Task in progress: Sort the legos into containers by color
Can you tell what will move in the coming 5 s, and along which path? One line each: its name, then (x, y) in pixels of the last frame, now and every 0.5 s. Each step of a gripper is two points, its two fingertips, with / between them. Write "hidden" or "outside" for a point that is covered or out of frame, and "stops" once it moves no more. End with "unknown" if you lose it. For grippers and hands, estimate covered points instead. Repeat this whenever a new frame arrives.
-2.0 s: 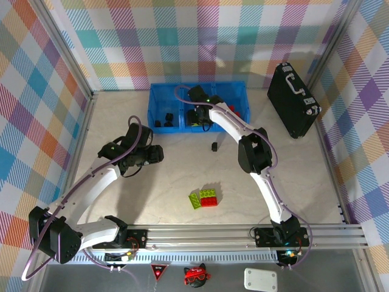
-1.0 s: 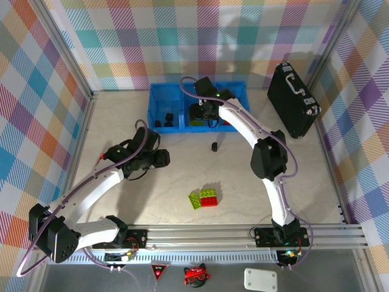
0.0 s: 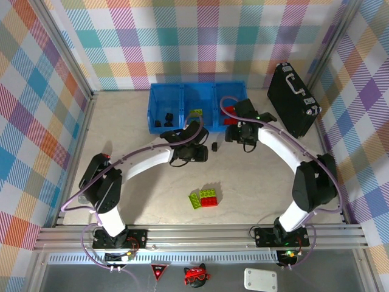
robot's left gripper: (193, 155)/(203, 156) (207, 143)/(217, 143) (209, 140)/(219, 140) (209, 145)/(217, 145) (211, 145)/(216, 145) (209, 143)/(213, 143) (198, 132)/(203, 132) (170, 119)/(176, 118) (160, 110)/(165, 110) (160, 107)/(166, 106) (158, 114)/(164, 114)
robot's right gripper: (229, 138)/(243, 140) (243, 139)/(258, 142) (245, 139)/(259, 142) (245, 140)/(259, 143) (245, 140)/(260, 143) (246, 141)/(260, 144) (246, 142)/(260, 145) (246, 145)/(260, 148) (247, 146)/(261, 149) (248, 149)/(262, 151) (248, 151)/(262, 154)

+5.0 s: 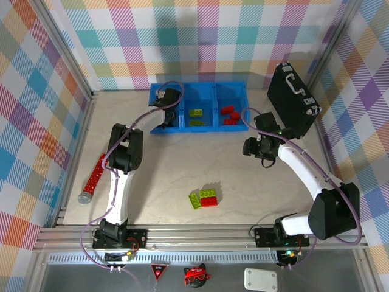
lime green lego brick: (208, 193) (208, 193) (208, 193) (208, 193) (208, 193) (208, 193) (208, 193) (208, 193) (206, 188) (202, 165) (199, 143)
robot's left gripper: (158, 114)/(164, 114) (158, 114)/(165, 113) (159, 119)/(166, 118) (167, 140)/(175, 139) (160, 152)/(168, 150) (148, 154)/(155, 151) (147, 156)/(155, 153) (147, 155)/(154, 153) (146, 154)/(154, 151) (145, 157)/(152, 154) (144, 159)/(151, 156)
robot's right gripper: (248, 151)/(262, 154) (249, 152)/(263, 154) (244, 154)/(257, 156) (233, 161)/(246, 162) (214, 176)/(228, 176) (200, 190)/(216, 189) (199, 194)/(216, 192) (200, 194)/(215, 193) (200, 190)/(213, 189) (194, 164)/(208, 163) (194, 138)/(207, 137)

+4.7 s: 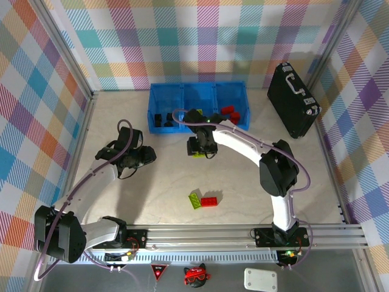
lime green lego brick: (199, 153) (198, 135) (197, 121) stops
robot's left gripper: (145, 159)/(152, 156) (144, 159)/(151, 156) (142, 159)/(149, 156) (141, 161)/(148, 158) (139, 162)/(146, 159) (139, 163)/(147, 159) (146, 166)/(154, 163) (162, 170)/(170, 168) (168, 167)/(177, 165) (158, 158)/(166, 154) (154, 156)/(162, 153)
robot's right gripper: (194, 152)/(208, 151) (193, 130)/(206, 129) (194, 120)/(207, 119) (194, 115)/(206, 114) (195, 112)/(208, 111) (195, 108)/(209, 106) (198, 108)/(213, 107) (209, 128)/(225, 127) (210, 163)/(225, 163) (208, 189)/(225, 189) (202, 202)/(220, 201)

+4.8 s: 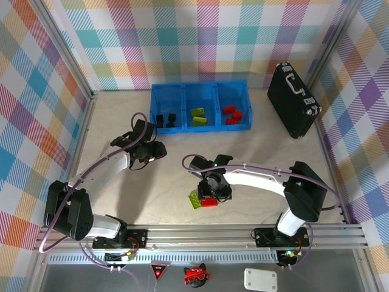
red lego brick: (209, 201) (209, 201) (209, 201) (209, 201) (210, 201) (210, 201) (217, 192) (224, 174) (229, 148) (234, 123) (233, 115)
robot's left gripper: (154, 155)/(162, 152) (153, 158)/(161, 154) (153, 157)/(161, 154) (153, 157)/(161, 154) (153, 157)/(161, 154) (153, 157)/(161, 154) (154, 159)/(162, 155) (161, 165)/(169, 162) (170, 176)/(178, 173) (177, 178)/(186, 176) (177, 175)/(186, 174)
robot's right gripper: (205, 198)/(222, 197) (199, 203)/(218, 202) (199, 203)/(217, 202) (201, 202)/(216, 202) (202, 202)/(218, 202) (203, 201)/(218, 201) (209, 192)/(224, 192) (217, 174)/(231, 176) (227, 144)/(240, 146) (231, 121)/(244, 123) (226, 113)/(238, 116)

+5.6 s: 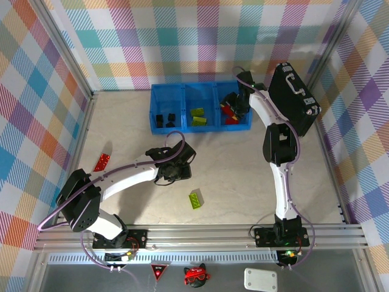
lime green lego brick: (194, 201) (194, 201) (194, 201) (194, 201) (194, 201) (194, 201) (193, 199) (196, 184) (198, 163) (201, 136) (204, 120)
robot's left gripper: (177, 175)/(186, 173) (176, 175)/(185, 174) (179, 178)/(188, 177) (185, 189)/(194, 188) (187, 199)/(197, 198) (188, 200)/(196, 200) (188, 197)/(196, 197) (192, 182)/(199, 182) (193, 162)/(201, 162) (198, 132)/(205, 132) (200, 115)/(207, 115)
robot's right gripper: (223, 107)/(232, 116) (221, 104)/(231, 114) (223, 104)/(234, 114) (227, 98)/(238, 108) (229, 103)/(240, 113) (229, 104)/(240, 114) (231, 104)/(242, 114) (235, 123)/(248, 131) (244, 148)/(257, 155) (250, 163)/(264, 170) (251, 165)/(265, 172)

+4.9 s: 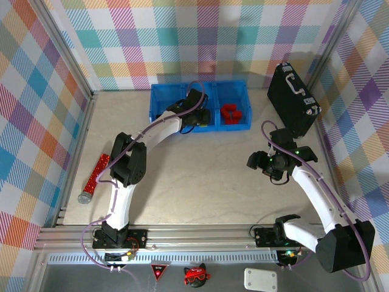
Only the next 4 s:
robot's left gripper: (199, 117)/(206, 117) (205, 112)/(211, 112) (203, 116)/(211, 115) (201, 110)/(210, 109) (174, 121)/(193, 122) (131, 141)/(153, 140) (113, 152)/(135, 149) (121, 147)/(141, 144) (124, 146)/(144, 144)
robot's right gripper: (251, 165)/(265, 172) (252, 167)/(266, 174) (254, 169)/(268, 176) (253, 166)/(271, 174) (260, 154)/(283, 160) (265, 148)/(288, 151) (267, 145)/(288, 148) (259, 138)/(280, 139) (257, 140)/(278, 140)

